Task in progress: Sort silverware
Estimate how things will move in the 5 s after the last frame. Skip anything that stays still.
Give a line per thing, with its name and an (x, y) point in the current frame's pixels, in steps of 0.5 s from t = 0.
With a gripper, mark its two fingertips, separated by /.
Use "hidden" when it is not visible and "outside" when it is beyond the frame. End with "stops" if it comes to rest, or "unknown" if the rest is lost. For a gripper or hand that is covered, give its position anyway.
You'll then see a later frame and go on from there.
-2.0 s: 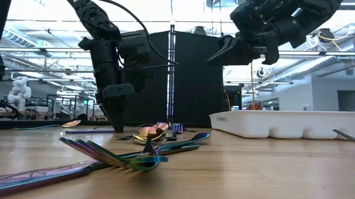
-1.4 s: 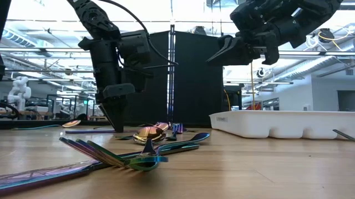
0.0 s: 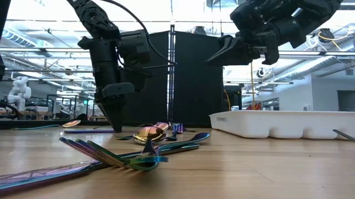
robot's left gripper: (117, 133)/(117, 134) (117, 132)/(118, 132) (117, 130)/(118, 130) (117, 130)/(118, 130) (123, 111)/(124, 110) (104, 101)/(104, 100) (111, 73)/(111, 73) (113, 80)/(116, 78) (111, 91)/(111, 88) (108, 97)/(107, 94) (104, 103)/(103, 100)
robot's right gripper: (209, 63)/(209, 63) (209, 63)/(209, 63) (209, 63)/(209, 63) (202, 59)/(202, 59) (164, 81)/(164, 81) (130, 100)/(129, 100) (123, 104)/(121, 103) (122, 104)/(121, 103) (115, 117)/(114, 116) (117, 131)/(116, 130) (116, 129)/(116, 129)

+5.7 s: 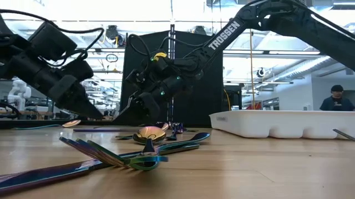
robot's left gripper: (102, 120)/(102, 119) (99, 123)/(98, 122) (83, 126)/(83, 126) (89, 120)/(89, 120) (81, 120)/(81, 120) (77, 123)/(77, 123) (77, 125)/(77, 125) (74, 130)/(74, 130) (79, 123)/(79, 123) (79, 125)/(79, 125) (76, 127)/(76, 127)
robot's right gripper: (115, 118)/(115, 118) (124, 110)/(124, 110) (129, 111)/(129, 111) (124, 111)/(124, 111) stops

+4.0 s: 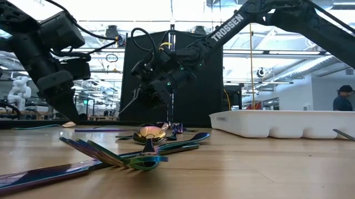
robot's left gripper: (79, 123)/(79, 123) (79, 125)/(79, 125) (76, 127)/(76, 127) (77, 127)/(77, 127) (75, 131)/(75, 131) (72, 133)/(72, 133) (83, 122)/(83, 122) (82, 125)/(82, 125) (83, 126)/(83, 126) (80, 128)/(80, 128) (78, 134)/(78, 134)
robot's right gripper: (123, 110)/(123, 110) (123, 110)/(123, 110) (123, 110)/(123, 110) (123, 110)/(123, 110) (123, 110)/(123, 110) (115, 113)/(114, 112) (120, 119)/(119, 118) stops

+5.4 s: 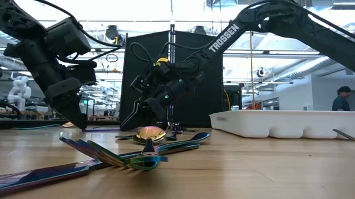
robot's left gripper: (74, 137)/(74, 137) (72, 138)/(72, 138) (79, 133)/(79, 133) (103, 106)/(103, 106) (112, 113)/(112, 113) (110, 116)/(110, 116) (117, 109)/(117, 109) (128, 97)/(130, 97) (131, 118)/(132, 119) (129, 131)/(129, 132) (129, 133)/(128, 134)
robot's right gripper: (123, 124)/(123, 123) (126, 126)/(125, 126) (125, 125)/(125, 125) (121, 122)/(121, 122) (136, 110)/(136, 110) (153, 118)/(153, 118) (144, 115)/(144, 115) (146, 118)/(146, 118) (165, 101)/(165, 101) (184, 78)/(184, 78) (187, 84)/(187, 84)

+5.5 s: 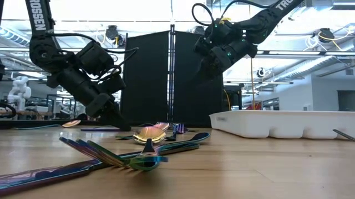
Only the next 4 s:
iridescent table knife: (114, 130) (115, 129) (115, 129) (117, 127) (117, 126) (116, 126) (114, 124) (118, 119) (128, 112)
robot's left gripper: (127, 134)/(126, 135) (129, 132)/(129, 132) (129, 131)/(129, 130) (127, 129)/(128, 126) (125, 131)/(125, 128) (124, 130)/(124, 128) (125, 128)/(125, 125) (129, 122)/(128, 119) (139, 118)/(138, 117)
robot's right gripper: (187, 84)/(187, 84) (187, 84)/(187, 84) (187, 84)/(187, 84) (168, 81)/(168, 81) (142, 109)/(143, 107) (140, 121)/(140, 117) (144, 124)/(144, 124) (147, 113)/(147, 113) (160, 105)/(160, 105)

